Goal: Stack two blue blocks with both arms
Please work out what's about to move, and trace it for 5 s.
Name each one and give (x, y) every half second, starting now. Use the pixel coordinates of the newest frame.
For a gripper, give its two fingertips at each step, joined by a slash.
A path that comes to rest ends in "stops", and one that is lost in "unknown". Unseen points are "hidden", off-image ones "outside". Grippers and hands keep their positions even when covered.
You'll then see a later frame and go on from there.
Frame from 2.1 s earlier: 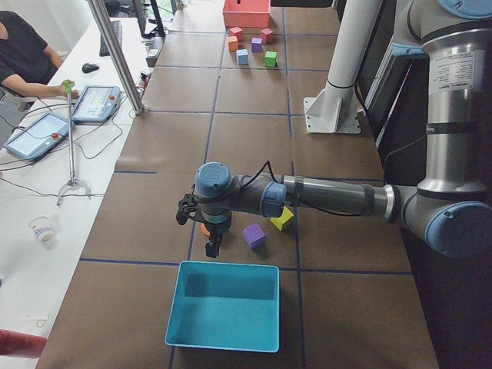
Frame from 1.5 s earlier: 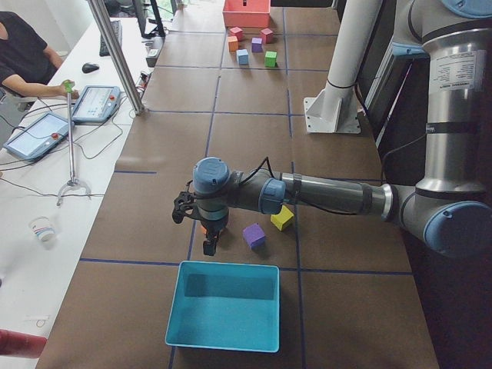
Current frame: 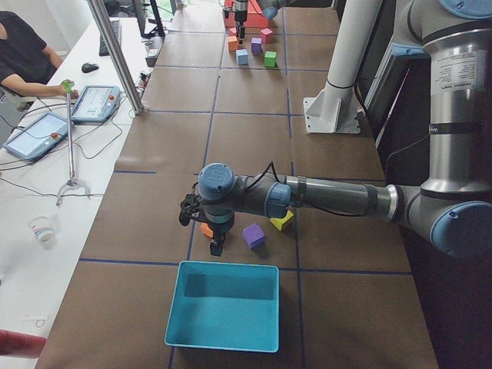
light blue block: (242, 57) (242, 57) (242, 57) (242, 57) (240, 57) (239, 58) (236, 73) (234, 89) (231, 105) (233, 107) (234, 108)
robot's right gripper: (241, 46)/(238, 39) (243, 57)/(239, 49) (242, 58)/(239, 50) (245, 63)/(242, 55) (244, 64)/(242, 58) (243, 65)/(241, 61) (234, 85)/(234, 80) (231, 106)/(232, 99) (234, 115)/(234, 108) stops

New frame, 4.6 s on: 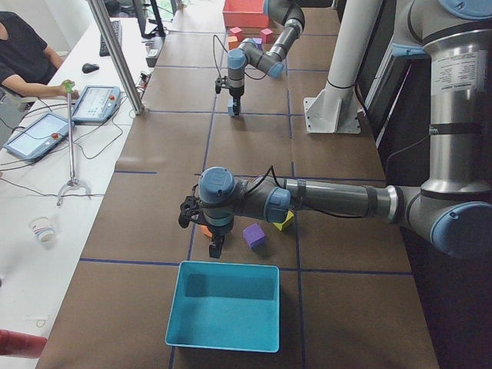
robot's left gripper: (219, 253)/(225, 227) (219, 251)/(226, 225) (220, 251)/(226, 224) (220, 250)/(226, 224) (222, 252)/(229, 226) (213, 227)/(217, 203) (208, 193)/(216, 172) (204, 188)/(215, 171) (208, 190)/(220, 174) (209, 195)/(220, 179) (211, 194)/(222, 178)
robot's right gripper: (237, 115)/(238, 108) (237, 115)/(238, 108) (238, 116)/(239, 109) (238, 116)/(239, 105) (236, 93)/(237, 82) (232, 55)/(234, 46) (227, 32)/(228, 24) (229, 26)/(228, 18) stops

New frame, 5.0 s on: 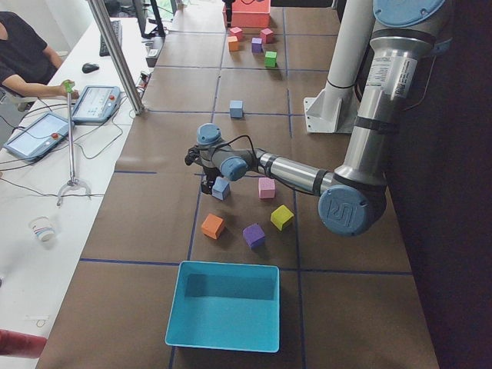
light blue block: (220, 188) (220, 189) (221, 181) (221, 157) (221, 132) (226, 111) (235, 95) stops
robot's left gripper: (211, 194)/(222, 178) (214, 196)/(225, 181) (215, 196)/(224, 183) (217, 184)/(223, 175) (215, 143)/(219, 135) (227, 113)/(229, 105) (233, 101)/(235, 95) (236, 101)/(237, 95) stops

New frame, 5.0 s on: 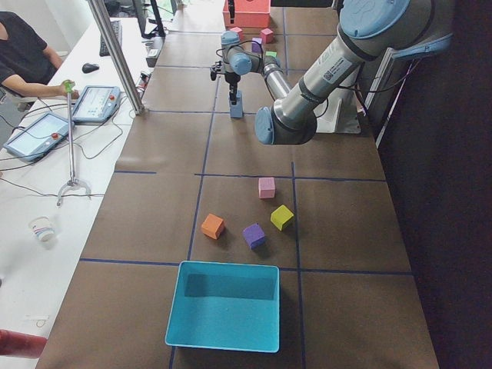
robot's left gripper: (234, 105)/(235, 99) (236, 105)/(236, 99) (236, 105)/(237, 99) (235, 105)/(236, 99) (235, 106)/(236, 100) (234, 106)/(235, 95) (232, 95)/(234, 83) (230, 96)/(232, 83) (218, 126)/(225, 114) (199, 180)/(208, 163) (190, 229)/(200, 205)
robot's right gripper: (232, 24)/(230, 15) (232, 24)/(230, 15) (232, 24)/(230, 15) (232, 24)/(230, 16) (232, 25)/(231, 16) (232, 24)/(231, 16) (232, 24)/(231, 16) (232, 25)/(231, 16) (231, 22)/(230, 14) (229, 11)/(228, 5) (228, 3)/outside

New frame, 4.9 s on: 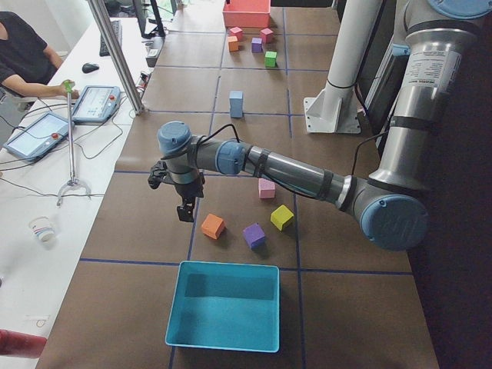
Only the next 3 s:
robot's left gripper: (192, 221)/(201, 199) (186, 250)/(198, 224) (191, 280)/(201, 251) (193, 281)/(202, 252) (192, 278)/(201, 249) (200, 284)/(209, 255) (201, 282)/(210, 253)
robot's right gripper: (228, 5)/outside (231, 2)/outside (239, 2)/outside (244, 4)/outside stops

